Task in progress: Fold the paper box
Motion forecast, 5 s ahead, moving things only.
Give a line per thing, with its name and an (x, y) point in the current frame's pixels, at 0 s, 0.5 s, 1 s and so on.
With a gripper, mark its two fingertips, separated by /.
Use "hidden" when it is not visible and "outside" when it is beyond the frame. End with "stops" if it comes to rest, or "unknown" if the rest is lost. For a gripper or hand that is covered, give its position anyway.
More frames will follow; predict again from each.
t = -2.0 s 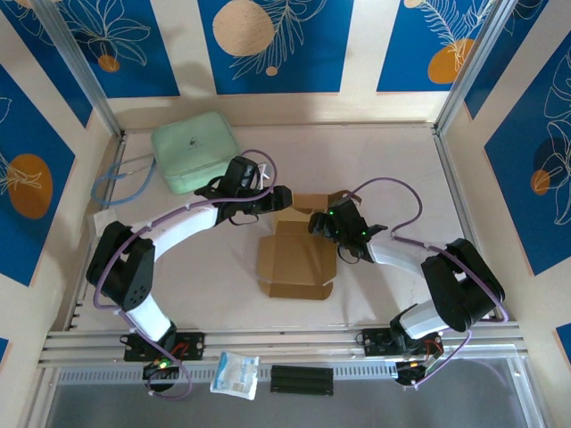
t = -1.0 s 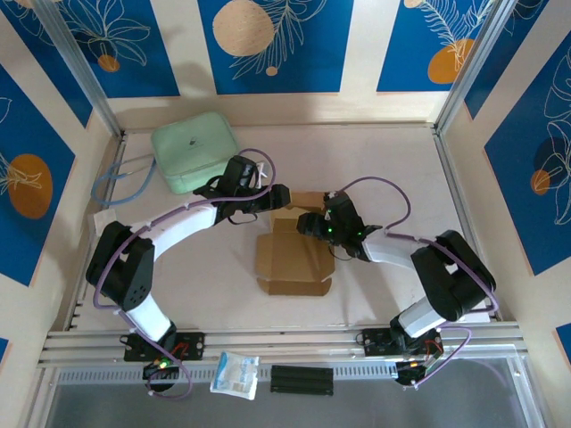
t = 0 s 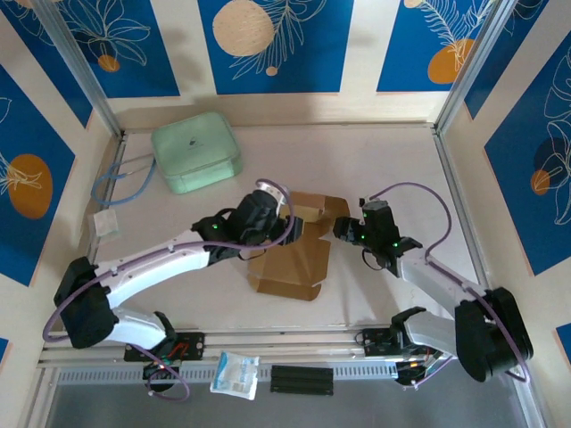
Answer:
brown cardboard box: (294, 244) (294, 243) (305, 235) (311, 230) (310, 232) stops
robot's left gripper: (280, 217)/(299, 223) (310, 253)/(314, 255) (321, 253)/(322, 254) (326, 257)/(327, 257) (328, 256)/(328, 256) (319, 253)/(323, 254) (279, 208)/(291, 207) (280, 185)/(298, 179) (288, 190)/(301, 185) (285, 196)/(297, 191) (285, 195)/(298, 191)
robot's right gripper: (340, 224)/(359, 227) (347, 219)/(352, 220) (356, 221)/(358, 222) (357, 220)/(357, 220) (347, 224)/(347, 224) (348, 225)/(348, 225) (348, 224)/(348, 224) (348, 224)/(348, 224) (336, 221)/(337, 221) (316, 227)/(328, 227) (344, 215)/(360, 215)

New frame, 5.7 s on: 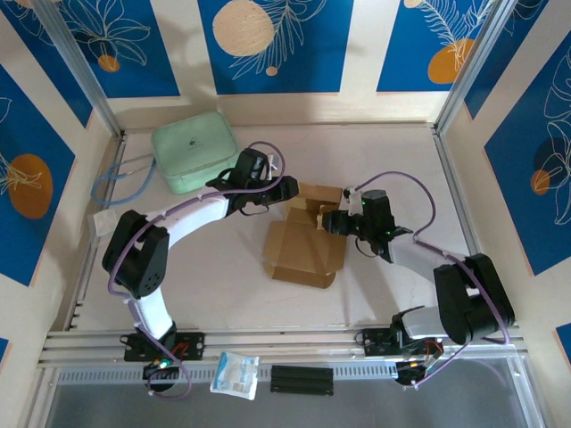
brown cardboard box: (307, 235) (312, 231) (311, 227) (310, 227) (311, 227) (313, 226) (323, 216) (321, 215) (313, 217) (311, 210) (311, 211)
robot's left gripper: (284, 195)/(298, 191) (283, 196)/(299, 191) (281, 195)/(301, 190) (282, 195)/(300, 190) (281, 195)/(301, 190) (263, 188)/(290, 184) (202, 187)/(236, 192) (191, 203)/(226, 207) (205, 184)/(239, 189) (229, 205)/(259, 211) (231, 205)/(260, 210)
robot's right gripper: (325, 217)/(338, 216) (328, 208)/(335, 208) (333, 203)/(333, 203) (328, 204)/(335, 204) (333, 206)/(347, 205) (335, 193)/(336, 193) (294, 171)/(294, 170) (281, 229)/(276, 219) (290, 230)/(288, 211) (330, 213)/(354, 216) (317, 239)/(336, 245)

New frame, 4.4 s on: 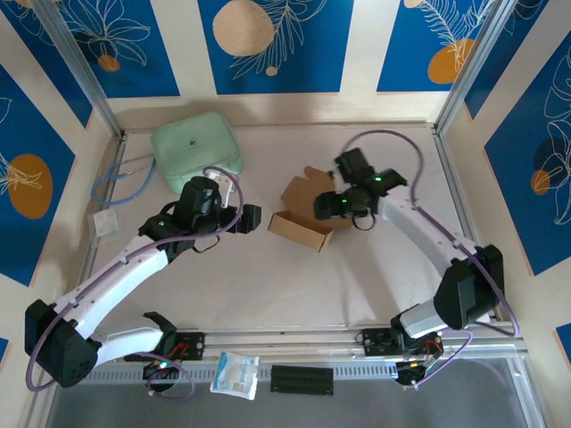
brown cardboard box: (311, 210) (311, 210) (311, 215) (311, 219) (312, 224) (313, 229) (312, 232) (311, 235) (309, 233) (306, 230) (301, 229)
robot's left gripper: (227, 204)/(257, 210) (231, 205)/(260, 210) (233, 208)/(263, 213) (260, 184)/(286, 198) (282, 167)/(301, 180) (282, 184)/(295, 192) (283, 191)/(292, 197) (286, 196)/(286, 196) (282, 192)/(282, 193) stops
robot's right gripper: (320, 214)/(344, 210) (318, 233)/(338, 240) (311, 266)/(329, 268) (316, 272)/(334, 272) (317, 274)/(335, 273) (317, 274)/(335, 272) (319, 274)/(337, 272) (318, 251)/(341, 251) (339, 207)/(365, 210) (337, 218)/(358, 218) (338, 210)/(350, 209)

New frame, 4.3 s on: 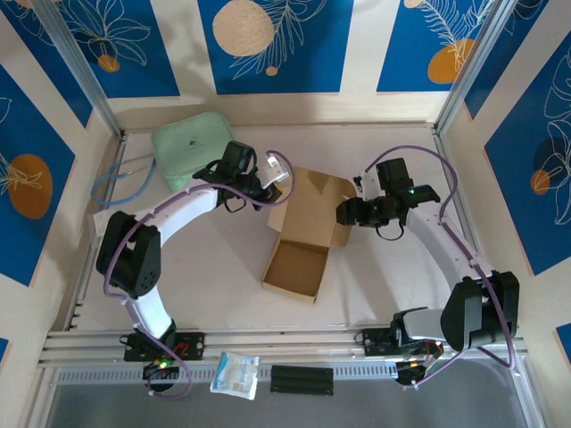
brown cardboard box: (308, 231) (303, 230) (298, 229) (293, 227) (295, 227) (298, 227) (292, 227) (291, 218) (292, 202) (294, 196) (294, 196)
robot's left gripper: (281, 193)/(281, 193) (280, 192)/(280, 192) (278, 190)/(279, 192) (260, 176)/(272, 193) (245, 195)/(260, 208) (257, 210)/(258, 211) (257, 206)/(258, 207) (254, 202)/(255, 203) (262, 182)/(263, 182) (268, 182)/(269, 182) (270, 182)/(271, 182)
robot's right gripper: (339, 218)/(353, 219) (340, 214)/(364, 212) (338, 210)/(339, 210) (322, 200)/(323, 199) (321, 196)/(321, 195) (322, 195)/(322, 194) (319, 202)/(332, 190) (328, 207)/(332, 204) (319, 185)/(321, 185) (316, 185)/(317, 185) (316, 187)/(317, 187)

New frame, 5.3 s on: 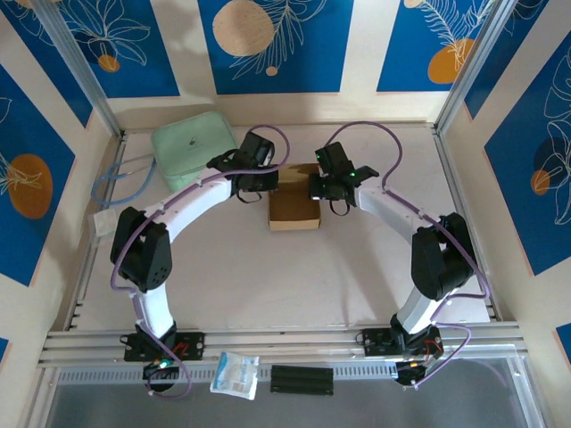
brown cardboard box: (294, 196) (292, 198) (289, 200) (291, 202) (293, 205) (294, 206) (294, 206) (288, 210) (288, 208) (289, 205) (286, 202)
robot's left gripper: (272, 182)/(273, 182) (270, 204)/(279, 204) (258, 221)/(276, 220) (244, 185)/(265, 183) (256, 189)/(269, 186) (258, 213)/(271, 209) (265, 205)/(280, 200) (256, 216)/(271, 211) (251, 212)/(269, 204) (272, 204)/(280, 196) (269, 200)/(276, 193)
robot's right gripper: (318, 189)/(318, 189) (317, 203)/(319, 203) (314, 219)/(321, 218) (319, 201)/(341, 201) (313, 185)/(329, 190) (319, 209)/(336, 212) (314, 191)/(330, 195) (301, 209)/(308, 209) (310, 209)/(313, 211) (311, 208)/(314, 210) (314, 200)/(328, 206)

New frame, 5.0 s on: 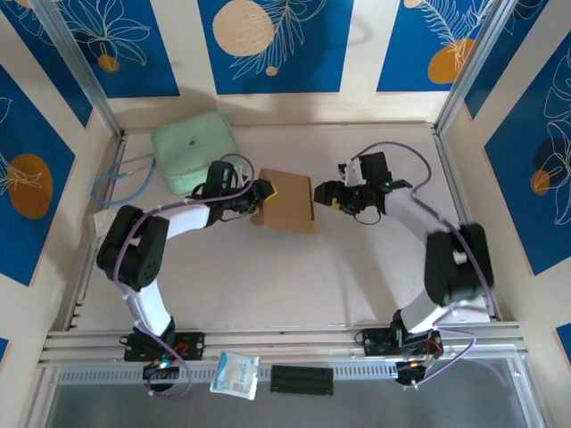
brown cardboard box: (286, 202) (277, 198) (273, 197) (276, 200) (288, 229) (288, 240) stops
robot's left gripper: (269, 200)/(276, 192) (260, 198)/(269, 189) (257, 194)/(266, 186) (243, 188)/(261, 174) (196, 184)/(225, 181) (200, 205)/(228, 203) (215, 208)/(241, 217) (229, 215)/(251, 228) (240, 217)/(257, 225) (249, 218)/(258, 222) (254, 220)/(260, 222)
robot's right gripper: (314, 200)/(329, 205) (275, 242)/(286, 210) (271, 209)/(276, 188) (283, 207)/(287, 193) (289, 233)/(289, 220) (286, 246)/(285, 222) (282, 239)/(283, 212) (311, 221)/(331, 208) (319, 229)/(330, 224) (318, 229)/(324, 226) (319, 224)/(324, 223)

